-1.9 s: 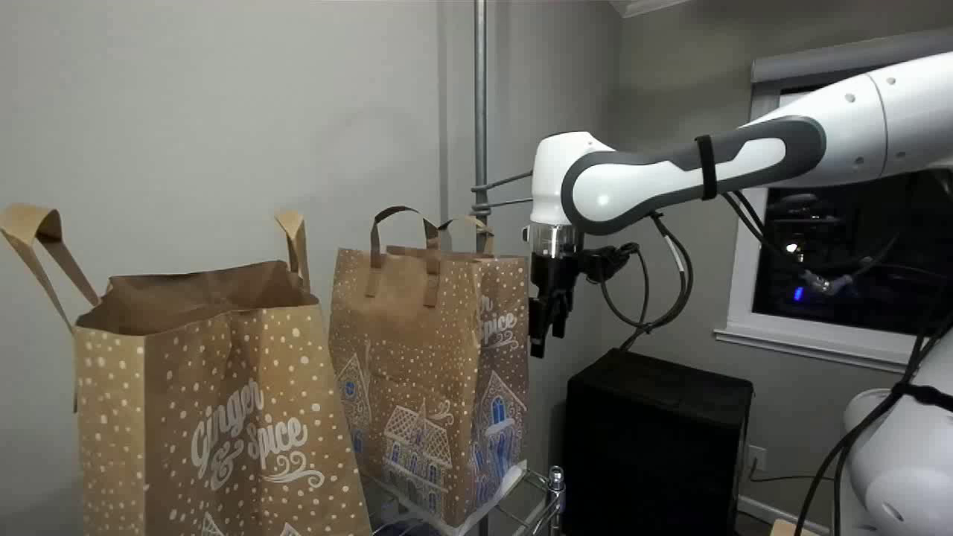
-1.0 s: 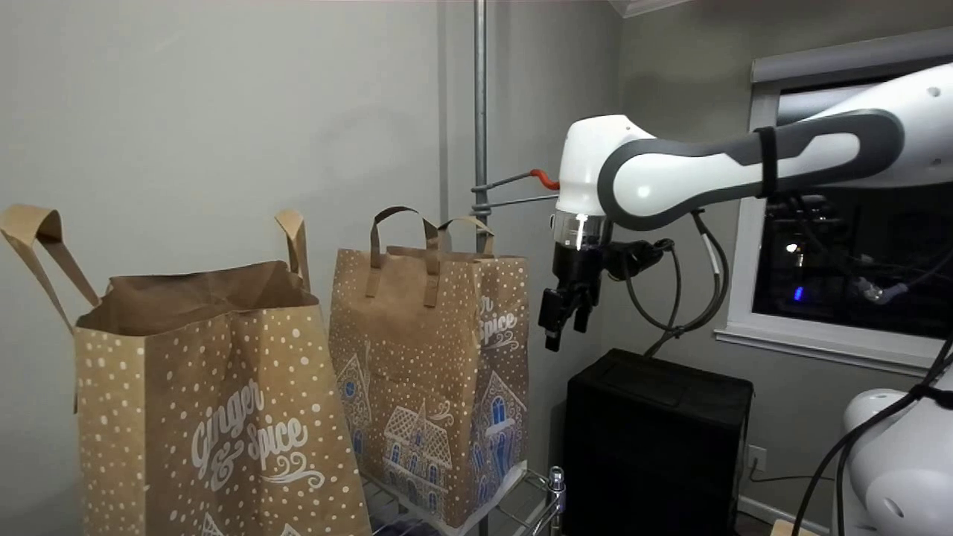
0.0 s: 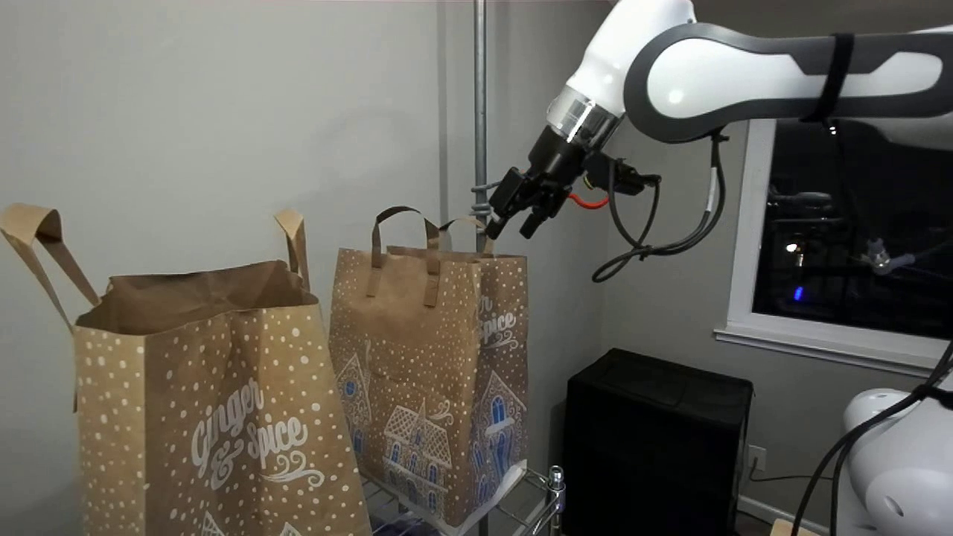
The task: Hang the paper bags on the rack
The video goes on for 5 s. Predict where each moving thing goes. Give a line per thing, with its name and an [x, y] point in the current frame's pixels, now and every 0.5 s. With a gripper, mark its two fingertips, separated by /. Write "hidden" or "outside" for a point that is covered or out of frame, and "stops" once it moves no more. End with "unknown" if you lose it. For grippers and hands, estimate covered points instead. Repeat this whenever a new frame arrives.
brown patterned paper bag: [429, 375] [429, 375] [429, 375] [428, 376] [427, 377] [427, 377] [426, 378] [426, 378] [432, 377] [447, 371] [503, 362]
gripper: [522, 236]/[490, 237] [471, 248]/[436, 249] [465, 224]/[429, 221] [465, 232]/[429, 221] [460, 242]/[423, 229] [453, 245]/[420, 234] [444, 251]/[413, 247] [428, 246]/[405, 248] [424, 243]/[418, 243] [433, 236]/[431, 236] [491, 210]/[490, 211]

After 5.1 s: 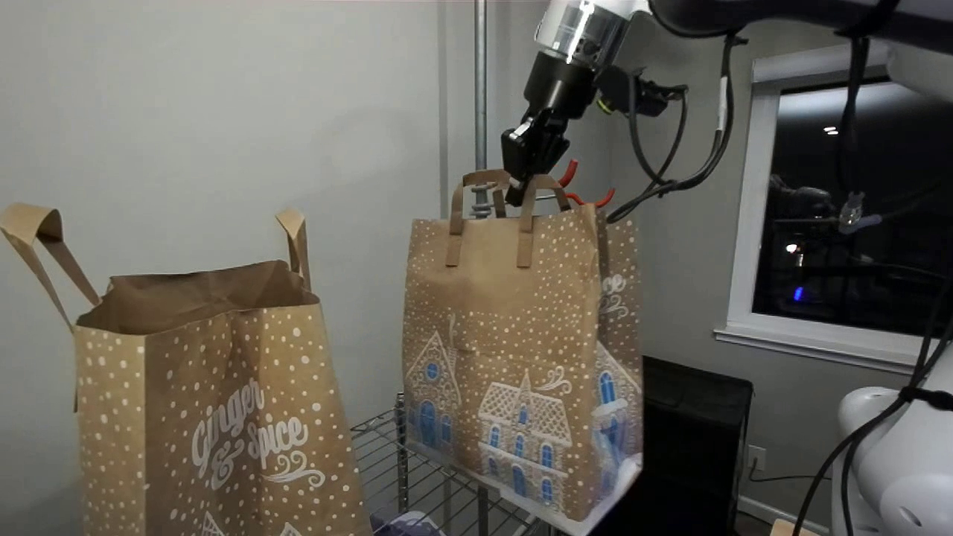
brown patterned paper bag: [523, 359] [619, 341] [658, 327] [668, 309] [655, 297] [650, 283] [641, 277] [627, 278] [614, 271] [607, 281] [602, 299]
gripper: [514, 203]/[513, 203] [589, 188]/[587, 188] [627, 197]/[625, 197] [655, 197]/[653, 196] [657, 199]/[655, 198] [649, 190]/[647, 190] [633, 185]/[632, 185] [614, 198]/[613, 198] [608, 187]/[607, 186] [595, 185]/[594, 185] [597, 192]/[590, 191]

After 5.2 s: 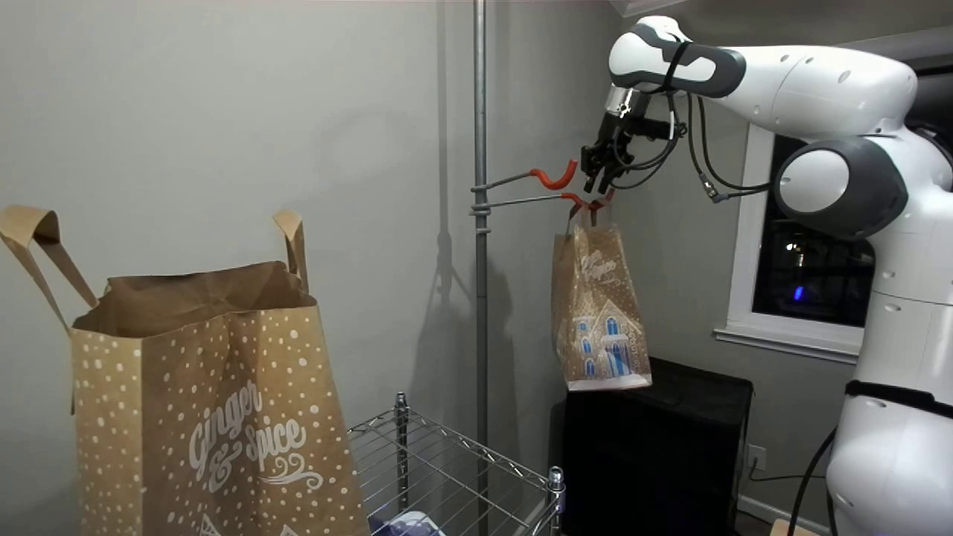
gripper: [601, 193]/[589, 192] [615, 186]/[590, 184] [631, 183]/[605, 181] [633, 217]/[607, 219] [620, 278]/[596, 293] [567, 322]/[545, 346] [506, 341]/[478, 357] [469, 343]/[439, 345] [410, 350]/[370, 347] [314, 310]/[225, 288] [341, 320]/[260, 352]

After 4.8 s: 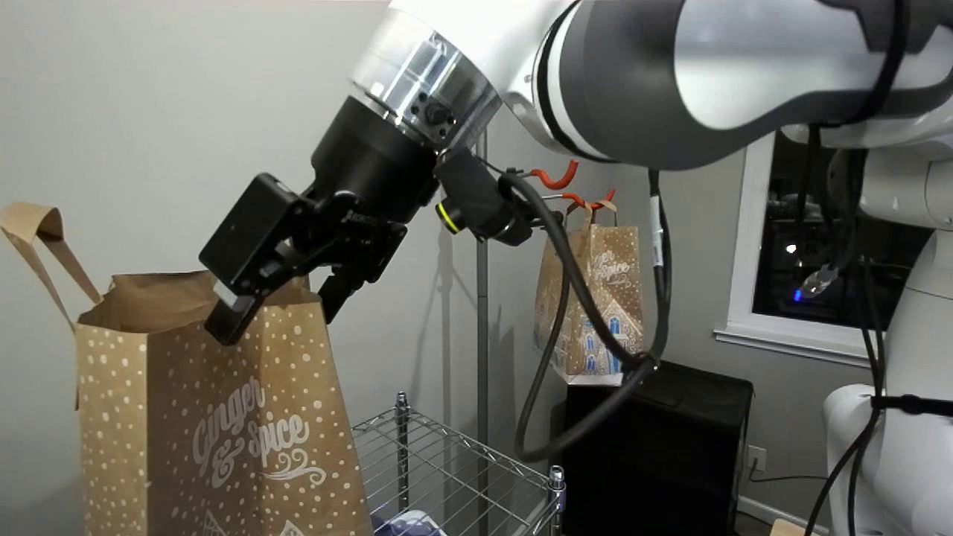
brown patterned paper bag: [211, 417] [238, 415] [259, 412] [278, 405] [298, 398] [341, 385] [395, 363] [416, 374] stops
gripper: [317, 317]/[227, 332] [365, 313]/[298, 349] [360, 321]/[331, 340] [364, 310]/[363, 311] [395, 289]/[392, 291] [423, 275]/[420, 276] [461, 259]/[459, 260] [476, 282]/[471, 284] [494, 269]/[472, 280] [508, 241]/[477, 256] [499, 234]/[474, 250]

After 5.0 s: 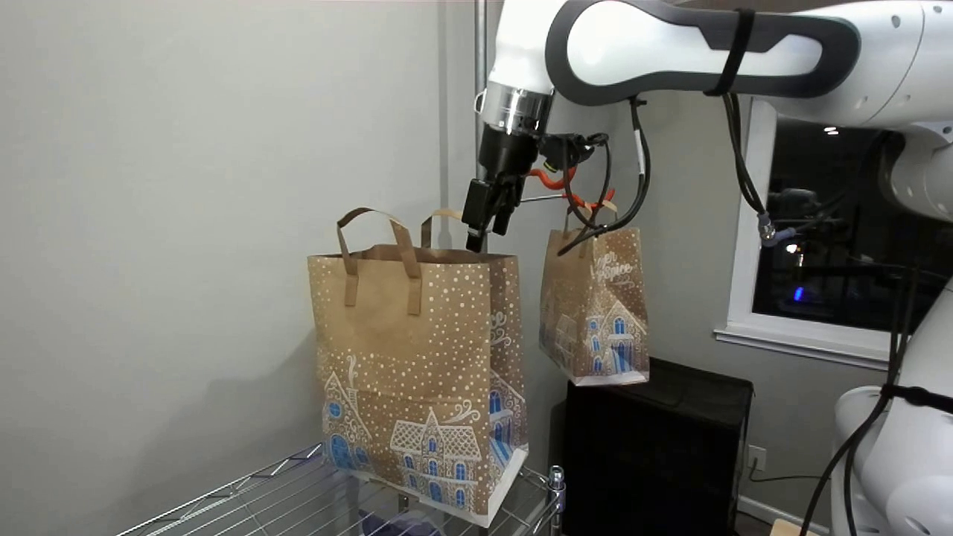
gripper: [499, 234]/[474, 250] [473, 234]/[447, 247] [458, 242]/[427, 237] [452, 246]/[423, 237] [439, 256]/[412, 248] [445, 237]/[431, 228] [457, 224]/[446, 225] [458, 215]/[442, 218] [461, 217]/[440, 219] [482, 223]/[463, 234] [472, 205]/[449, 216]

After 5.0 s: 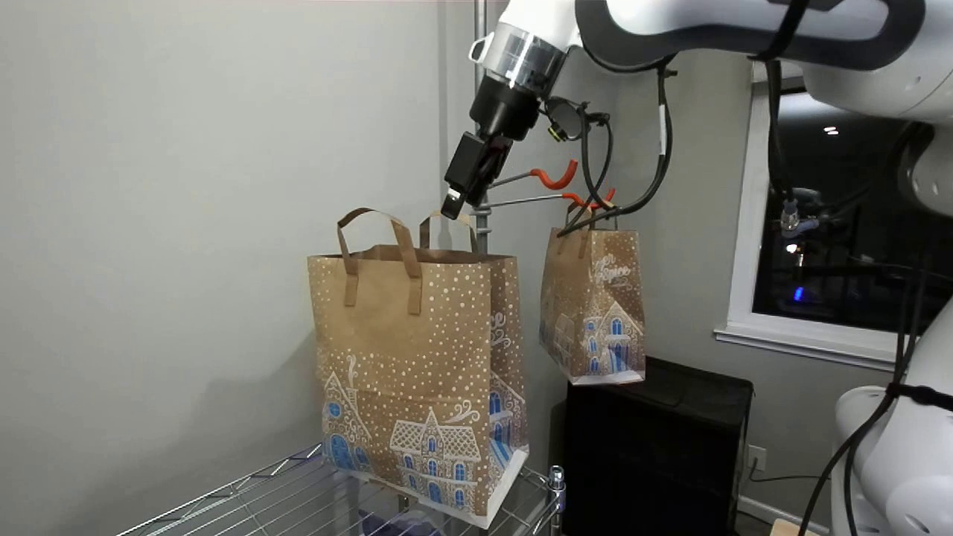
brown patterned paper bag: [418, 375] [418, 375] [418, 375] [422, 375] [423, 375] [419, 377] [420, 377] [420, 377] [427, 322] [455, 290] [491, 271]
gripper: [472, 205]/[449, 216] [436, 205]/[402, 222] [402, 200]/[363, 224] [432, 187]/[396, 214] [456, 199]/[422, 225] [443, 235]/[415, 249] [427, 233]/[416, 236] [421, 237]/[420, 238] [434, 178]/[431, 179] [465, 110]/[463, 110] [478, 91]/[477, 91]

